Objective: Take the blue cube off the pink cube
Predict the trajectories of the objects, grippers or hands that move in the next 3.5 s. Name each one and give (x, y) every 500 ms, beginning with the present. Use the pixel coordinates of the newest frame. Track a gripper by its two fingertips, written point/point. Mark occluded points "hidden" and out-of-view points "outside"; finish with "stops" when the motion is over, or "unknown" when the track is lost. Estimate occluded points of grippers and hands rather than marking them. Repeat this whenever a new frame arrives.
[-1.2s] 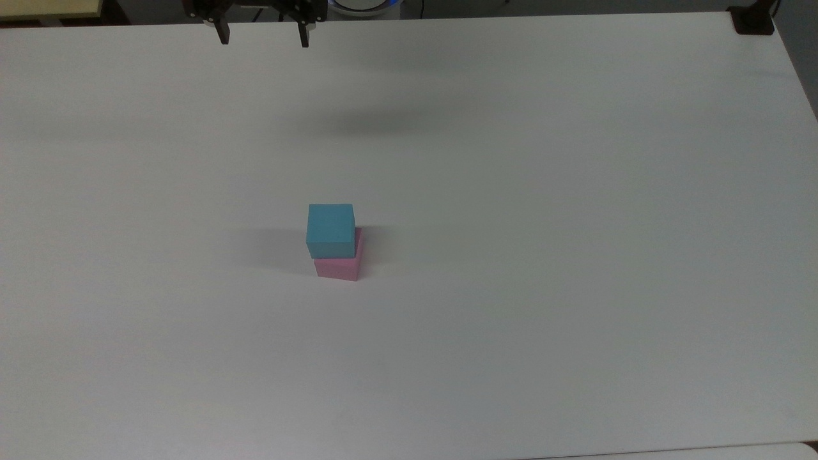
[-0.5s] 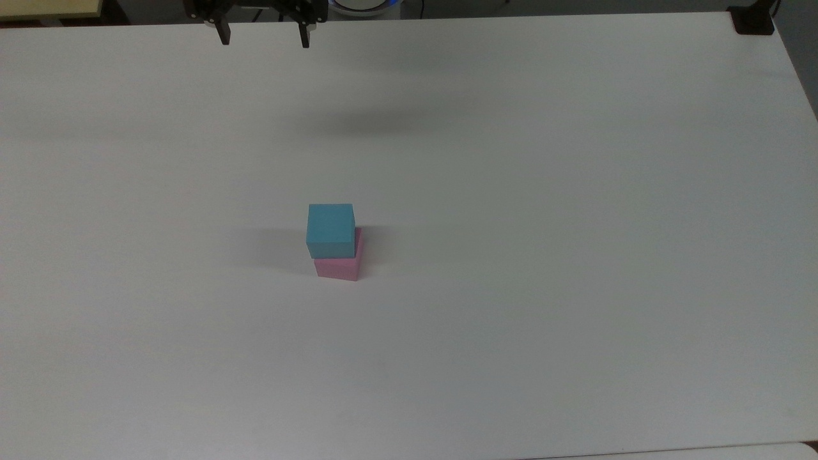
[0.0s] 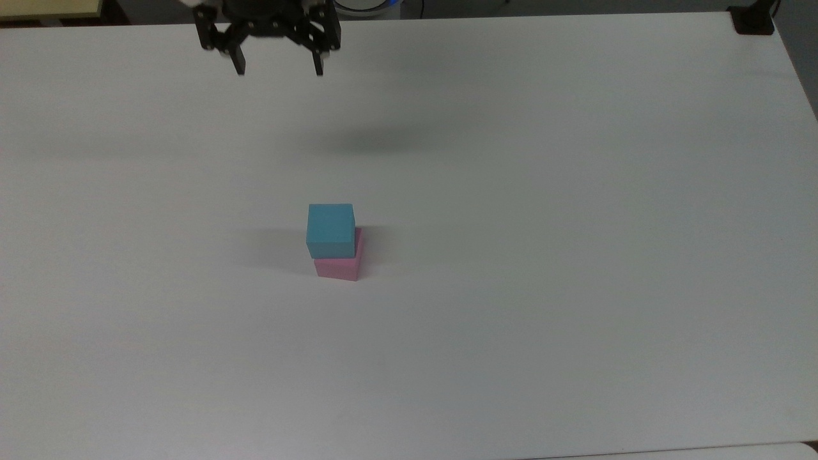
blue cube: (331, 230) (331, 230) (331, 230) (332, 231) (318, 225) (248, 214) (208, 229) (204, 236)
black robot gripper: (242, 74)/(320, 75) (275, 166)/(348, 165) (298, 210)/(367, 207) (301, 226)/(362, 226) (294, 230)/(345, 232) (224, 218)/(273, 221) (179, 236)/(236, 236) (181, 224)/(249, 225)

